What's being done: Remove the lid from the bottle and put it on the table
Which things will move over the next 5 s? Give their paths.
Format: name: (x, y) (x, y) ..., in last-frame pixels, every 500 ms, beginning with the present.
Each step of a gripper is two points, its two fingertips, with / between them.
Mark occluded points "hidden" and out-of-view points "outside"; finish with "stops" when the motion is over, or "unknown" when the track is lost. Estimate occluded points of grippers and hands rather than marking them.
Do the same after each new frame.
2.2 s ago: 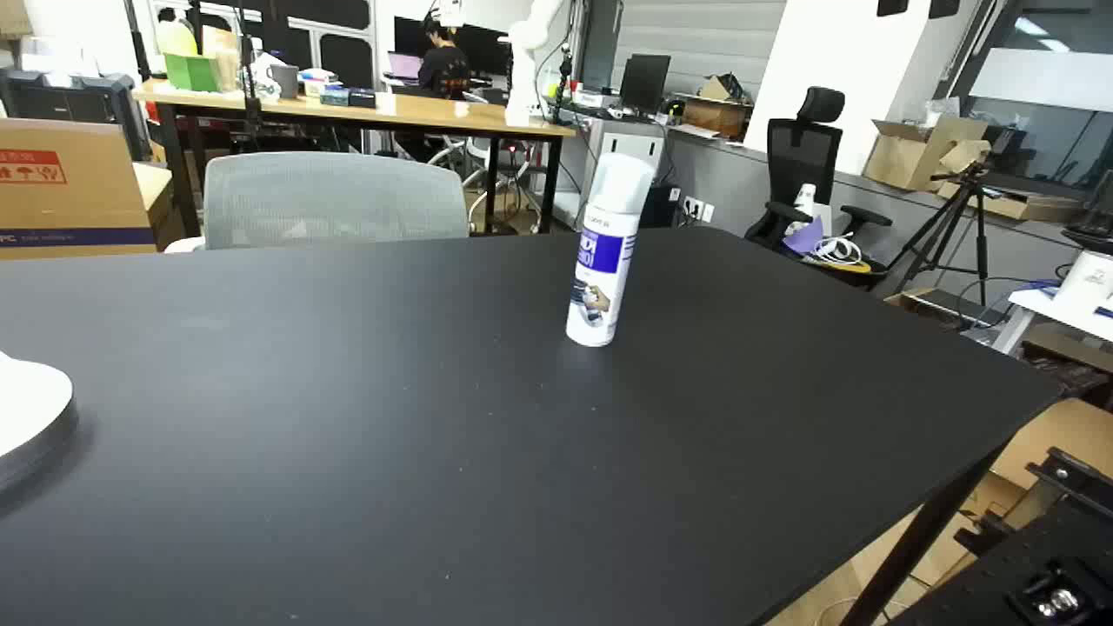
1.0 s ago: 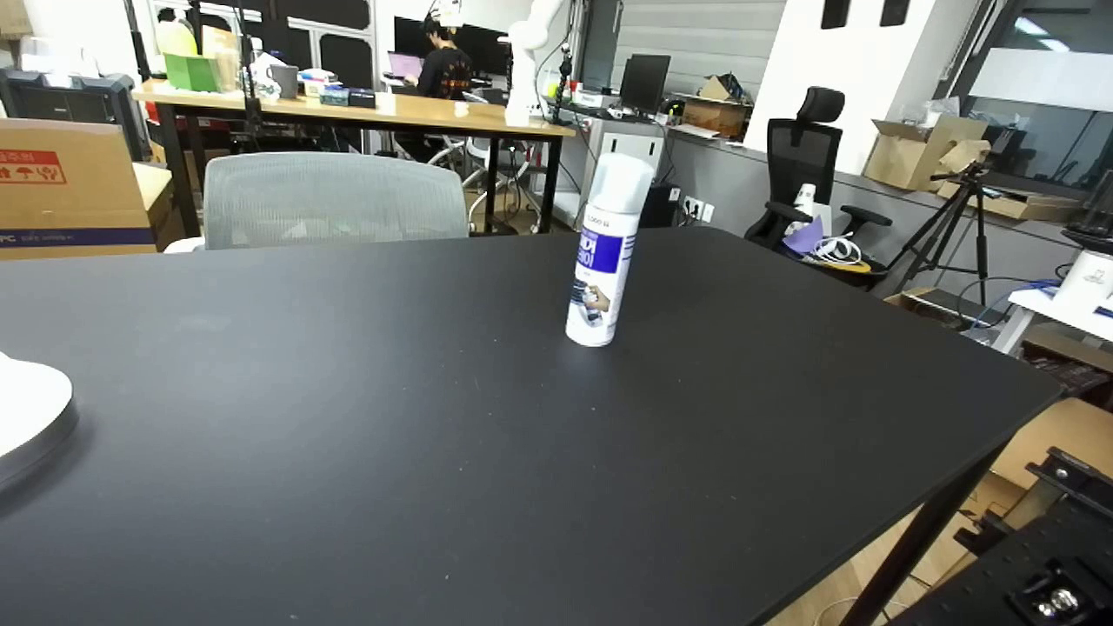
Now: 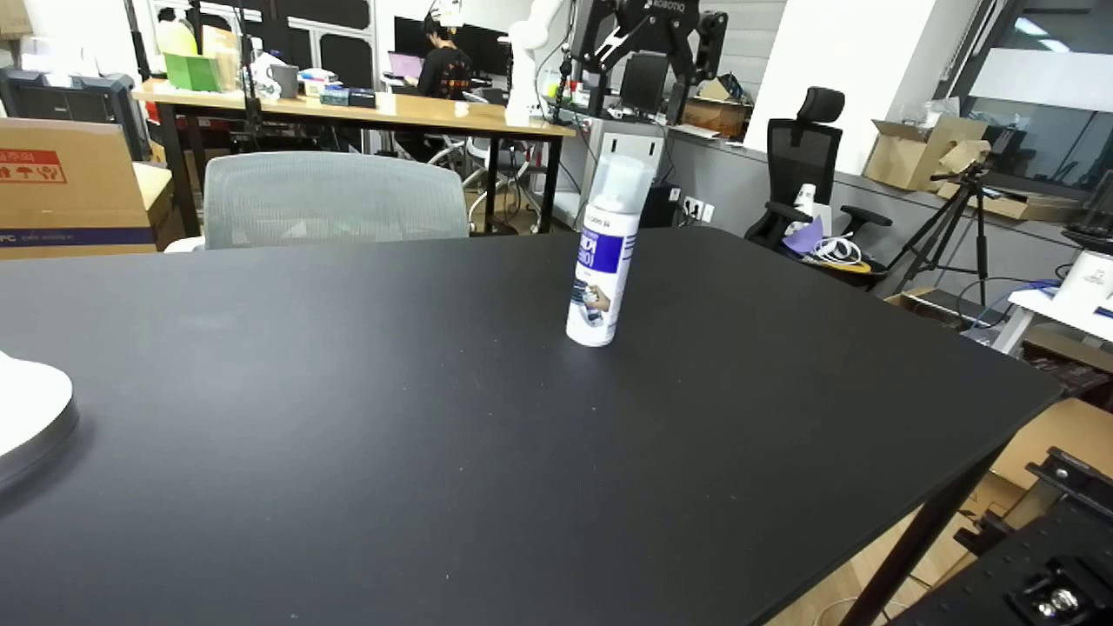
gripper: (669, 120)/(598, 114) (656, 138)/(583, 132) (664, 146)/(590, 140) (672, 159)/(598, 154) (673, 169)/(603, 165) (653, 172)/(620, 170) (637, 157)/(630, 156) (646, 159)/(602, 154) (650, 163)/(601, 151) (691, 154)/(662, 151) (697, 150)/(673, 153)

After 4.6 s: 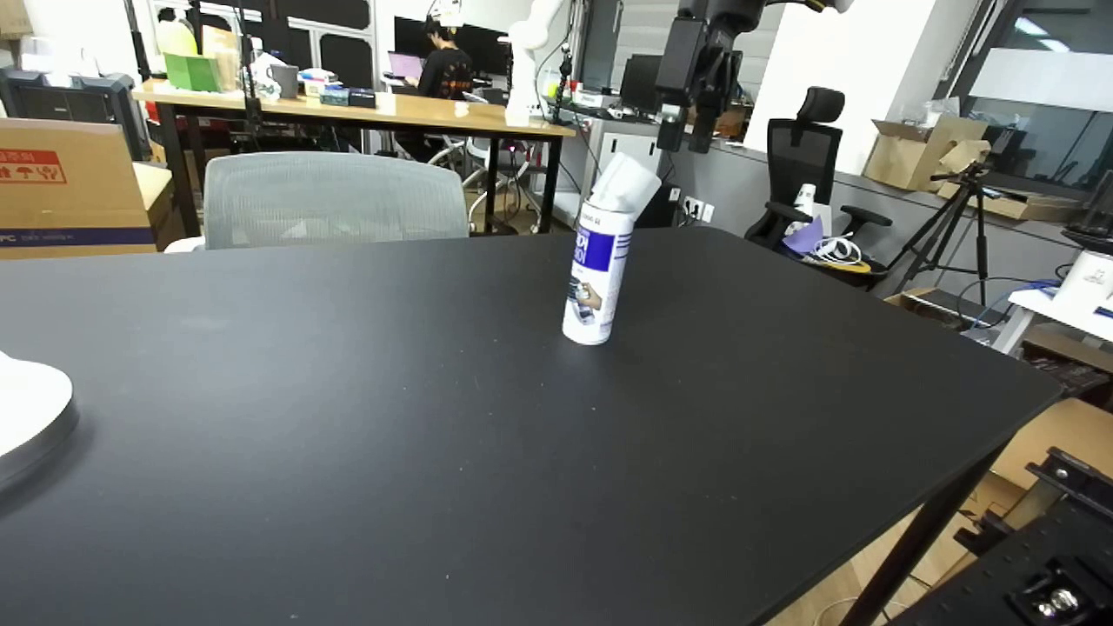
translucent plastic lid: (626, 184) (626, 184) (626, 184) (626, 184) (626, 184) (627, 183) (641, 174) (655, 157) (627, 184) (598, 221) (572, 257)
gripper: (697, 151)/(670, 150) (697, 150)/(673, 153) (696, 151)/(672, 153) (663, 152)/(634, 155) (640, 163)/(607, 166) (624, 170)/(605, 172) (636, 160)/(618, 161) (650, 137)/(632, 140) (616, 161)/(598, 169) (578, 212)/(561, 228) (551, 236)/(534, 255)

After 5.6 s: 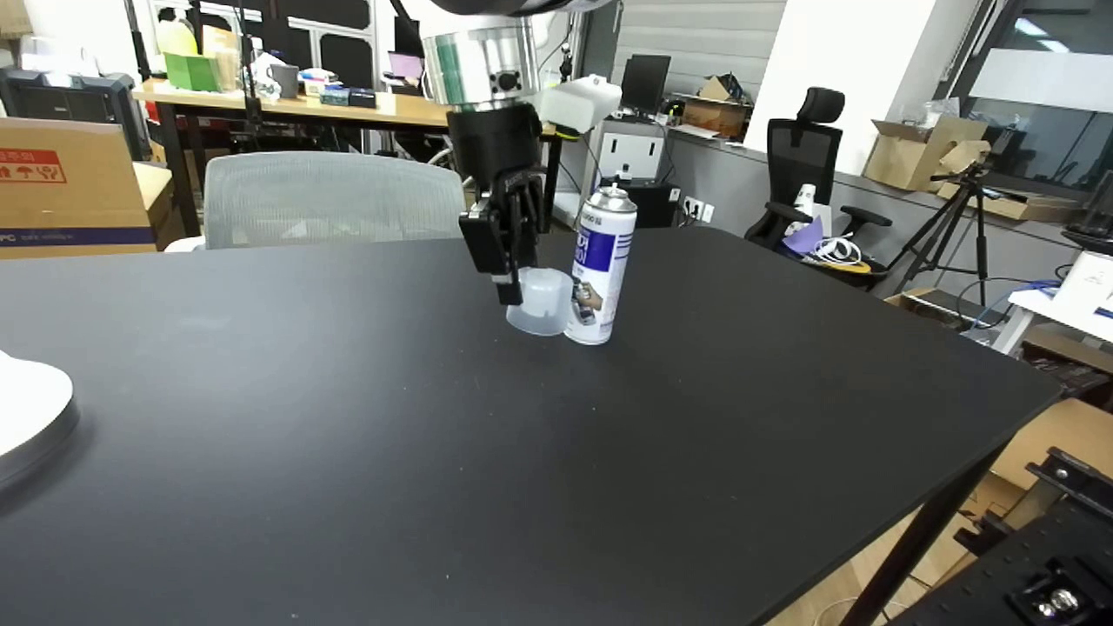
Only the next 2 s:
translucent plastic lid: (541, 301) (529, 314) (522, 327) stops
gripper: (526, 281)/(511, 302) (515, 298)/(502, 321) (508, 301)/(494, 331) (498, 288)/(475, 333) (484, 242)/(458, 284)

